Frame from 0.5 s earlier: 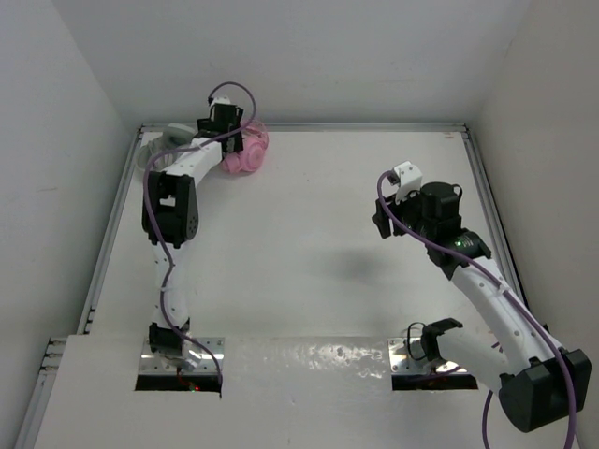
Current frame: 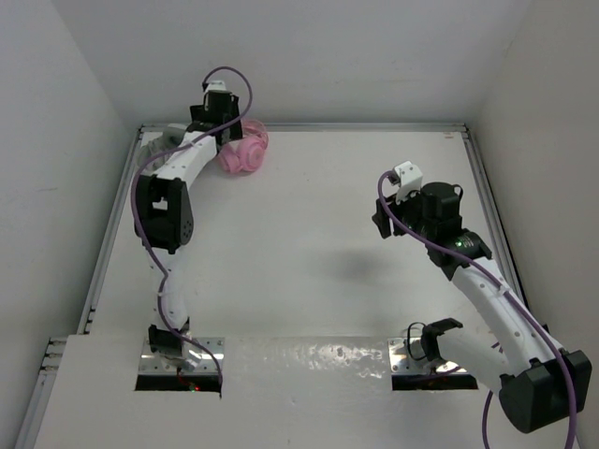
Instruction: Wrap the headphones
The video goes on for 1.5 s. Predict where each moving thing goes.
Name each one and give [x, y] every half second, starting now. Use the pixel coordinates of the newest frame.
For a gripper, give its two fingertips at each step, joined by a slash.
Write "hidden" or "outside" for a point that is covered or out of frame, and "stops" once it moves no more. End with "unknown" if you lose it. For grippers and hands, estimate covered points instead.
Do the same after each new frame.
robot's left gripper: [204, 133]/[227, 130] [131, 122]/[166, 119] [138, 254]/[173, 264] [141, 258]/[175, 267]
robot's right gripper: [375, 215]/[394, 206] [378, 226]/[410, 217] [382, 239]/[415, 237] [406, 239]/[438, 250]

